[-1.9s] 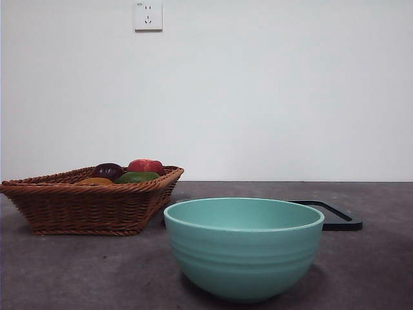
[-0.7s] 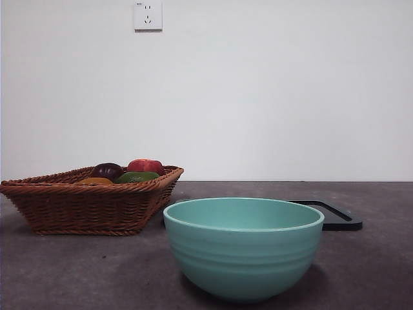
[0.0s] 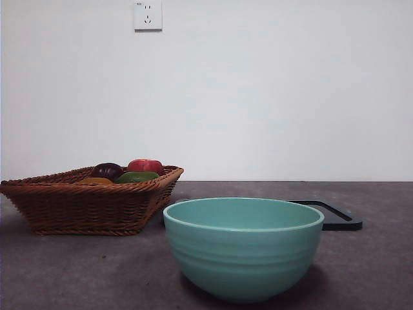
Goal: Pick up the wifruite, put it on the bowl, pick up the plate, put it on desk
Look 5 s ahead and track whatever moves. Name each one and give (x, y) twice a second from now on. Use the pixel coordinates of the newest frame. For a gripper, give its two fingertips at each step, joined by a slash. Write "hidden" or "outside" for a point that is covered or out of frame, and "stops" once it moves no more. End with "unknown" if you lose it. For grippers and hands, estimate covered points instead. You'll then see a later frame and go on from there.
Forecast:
orange-brown fruit: (94, 194) (94, 194) (94, 194) (94, 194) (94, 194) (91, 194) (87, 179) (89, 108) (144, 48) (217, 121) (243, 205)
left gripper: outside (60, 25)/(68, 15) (47, 40)/(76, 6) (37, 71)/(94, 36) (69, 132)/(127, 120) (69, 171)/(116, 165) (69, 184)/(108, 184) (72, 112)/(118, 115) (117, 56)/(185, 56) (188, 129)/(262, 131) (211, 211)/(285, 213)

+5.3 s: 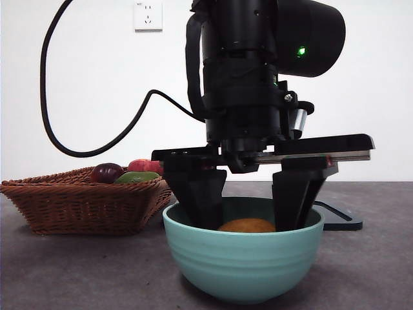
orange-brown fruit: (247, 250) (250, 252) (250, 252) (250, 252) (250, 252) (250, 252) (243, 252) (230, 208) (226, 176) hidden hidden
teal bowl: (244, 247) (244, 247) (244, 247) (244, 247) (244, 247) (244, 247) (244, 247) (238, 206) (236, 168) (241, 174) (245, 195)
left gripper: (212, 256)/(286, 257) (212, 189)/(313, 189) outside outside outside outside outside outside outside outside outside
right gripper: outside outside outside outside outside (313, 144)/(390, 170) (284, 235)/(351, 240) (283, 203)/(313, 204) (275, 162)/(282, 163) (272, 169)/(278, 170) (280, 139)/(308, 141)

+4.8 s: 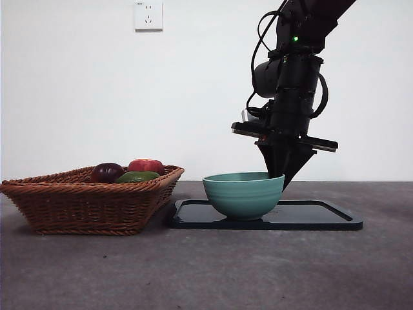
left gripper: outside outside outside outside outside (176, 53)/(256, 11) (216, 128)/(280, 116) (211, 183)/(268, 178) (219, 184)/(277, 181) (219, 194)/(269, 193) (225, 186)/(261, 185)
right gripper: (275, 190)/(280, 191) (285, 79)/(341, 81) outside outside outside outside outside outside outside outside outside

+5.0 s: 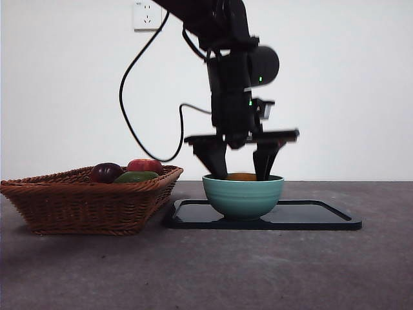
orange-brown fruit: (241, 187) (246, 85) (232, 30) (101, 33) (77, 122) (94, 170) (102, 194) (106, 194) stops
left gripper: (225, 190)/(261, 189) (231, 94)/(268, 89) (215, 42)/(257, 34) (81, 38)/(131, 42) (59, 126)/(107, 130) (79, 172)/(121, 174) (84, 197)/(124, 197) (79, 182)/(139, 182) (79, 108)/(139, 87) outside outside

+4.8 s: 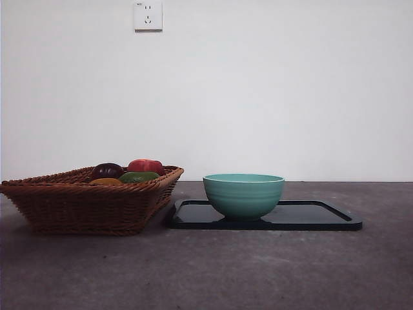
teal bowl: (243, 195) (243, 195) (243, 195) (243, 195) (250, 178) (260, 137) (257, 193) (250, 242) (249, 245) stops
right gripper: outside outside (259, 140)/(324, 150) (262, 186)/(298, 191) (282, 172)/(290, 174) (298, 128)/(305, 129) (302, 182)/(310, 182) (297, 232)/(305, 232) (273, 231)/(332, 232) outside outside

